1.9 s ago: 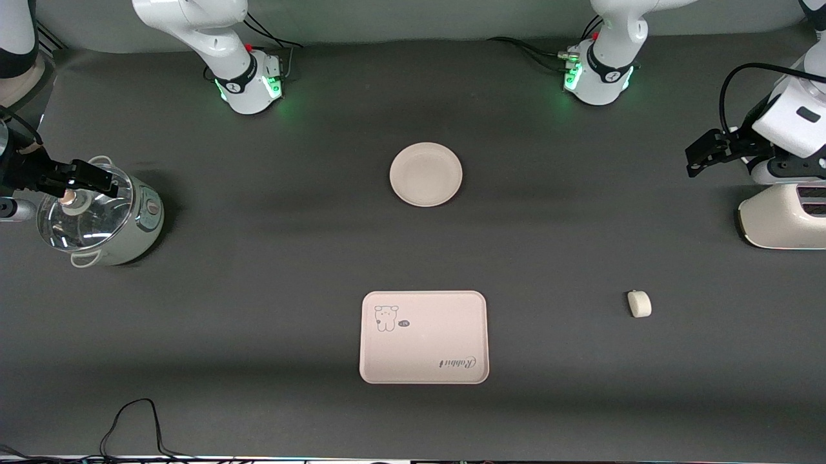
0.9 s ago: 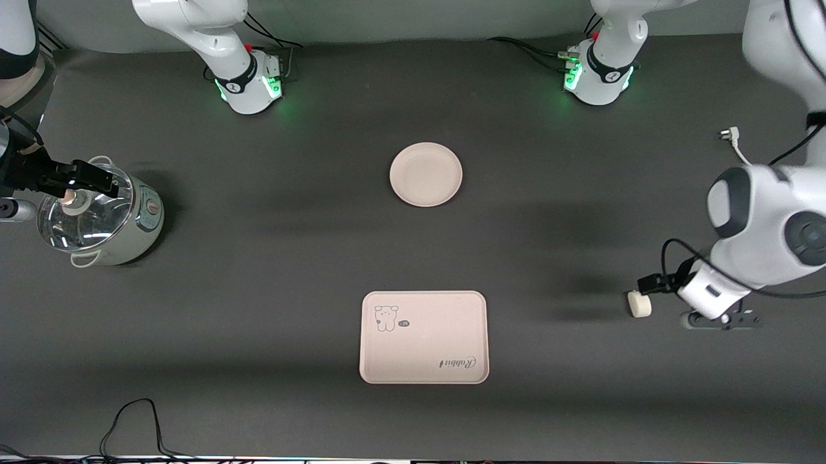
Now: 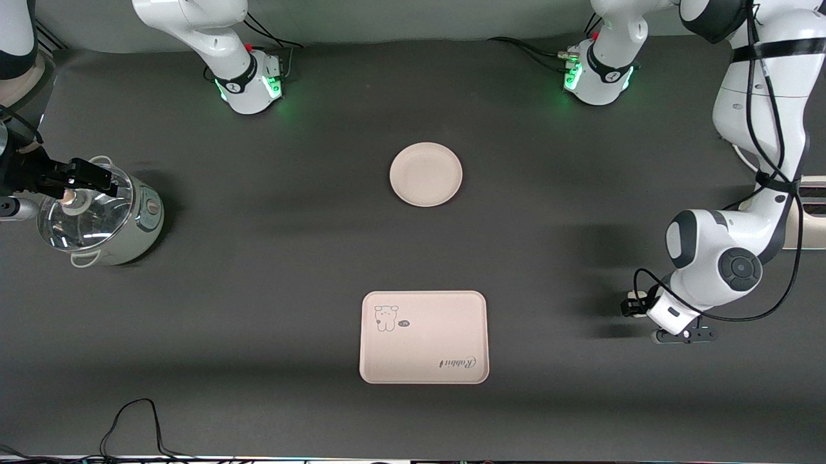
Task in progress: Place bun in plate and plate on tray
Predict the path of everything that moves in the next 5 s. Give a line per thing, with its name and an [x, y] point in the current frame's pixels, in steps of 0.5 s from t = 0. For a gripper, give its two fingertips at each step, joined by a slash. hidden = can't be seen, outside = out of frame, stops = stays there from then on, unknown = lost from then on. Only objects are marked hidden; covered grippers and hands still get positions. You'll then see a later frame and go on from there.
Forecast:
small white bun: [639, 304] [635, 300] [585, 264] hidden hidden hidden hidden hidden [422, 180] stops
robot's left gripper: [626, 313]/[651, 312] [631, 307]/[639, 306] [585, 276]/[596, 277] [482, 218]/[496, 219] [432, 201]/[445, 200] [424, 191]/[435, 189] [412, 186]/[437, 180] [421, 213]/[455, 207] [489, 237]/[532, 235] [573, 249]/[621, 247] [623, 231]/[675, 231]
robot's right gripper: [65, 194]/[114, 192] [65, 194]/[114, 192] [65, 194]/[114, 192] [65, 194]/[113, 192] [65, 194]/[114, 192] [65, 194]/[114, 192] [65, 194]/[114, 192] [69, 194]/[117, 192] [129, 183]/[175, 174] [233, 149]/[281, 143] [324, 106]/[370, 102]

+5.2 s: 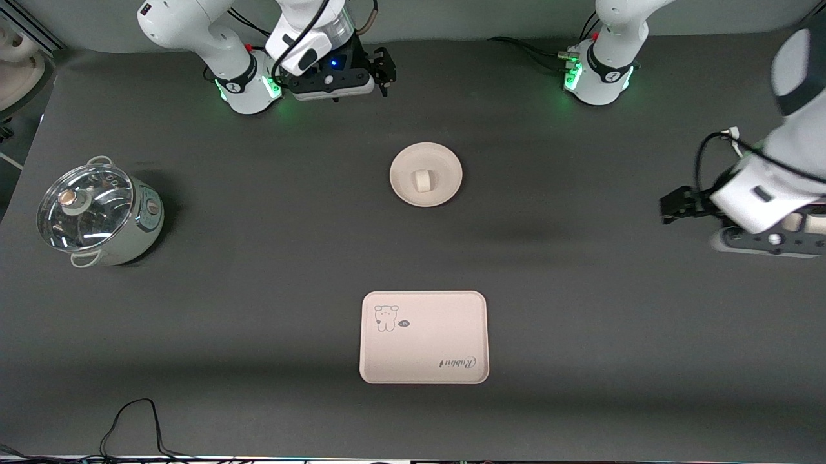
small white bun: [422, 180] [422, 180] [422, 180] [422, 180] [422, 180] [422, 181] [423, 183] [422, 176] [421, 170] [420, 208] [419, 255]
round cream plate: [426, 174] [426, 174] [426, 174] [426, 174] [426, 174] [426, 174] [427, 176] [426, 169] [425, 162] [425, 200] [425, 247]
robot's left gripper: [665, 219]/[720, 223] [707, 208]/[766, 211] [710, 204]/[768, 207] [712, 204]/[771, 207] [718, 204]/[776, 206] stops
robot's right gripper: [338, 99]/[383, 94] [354, 115]/[394, 110] [362, 143]/[397, 139] [370, 173]/[402, 169] [374, 180]/[403, 177] [382, 180]/[399, 179] [392, 180]/[394, 180] [393, 180]/[395, 180] [385, 163]/[387, 163] [379, 176]/[381, 176] [381, 229]/[383, 229]

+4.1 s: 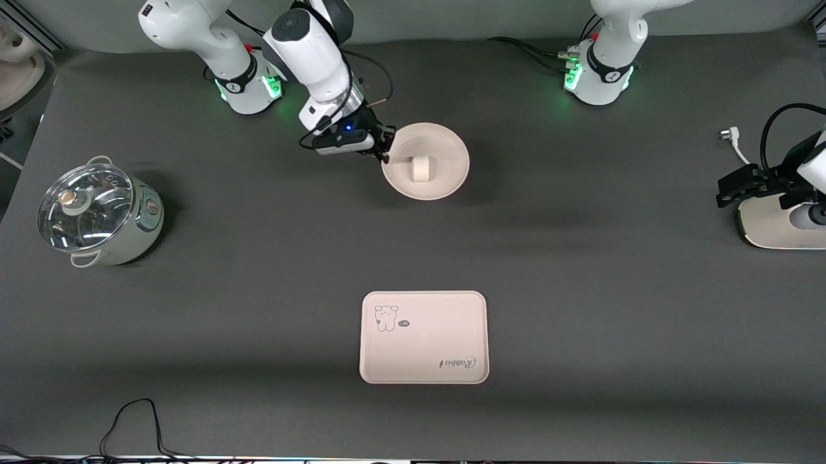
small white bun: [421, 169] [420, 216] [418, 264] [418, 316] [423, 339] stops
round cream plate: [425, 161] [425, 208] [425, 255] [423, 308] [428, 332] stops
robot's right gripper: [384, 162]/[386, 162] [380, 182]/[382, 182] [381, 241]/[383, 241] [379, 305]/[381, 305] [388, 326]/[389, 326] [389, 331]/[391, 331] [381, 330]/[399, 334] [352, 306]/[387, 312] [224, 250]/[265, 255] [102, 195]/[148, 193] [82, 195]/[129, 194]

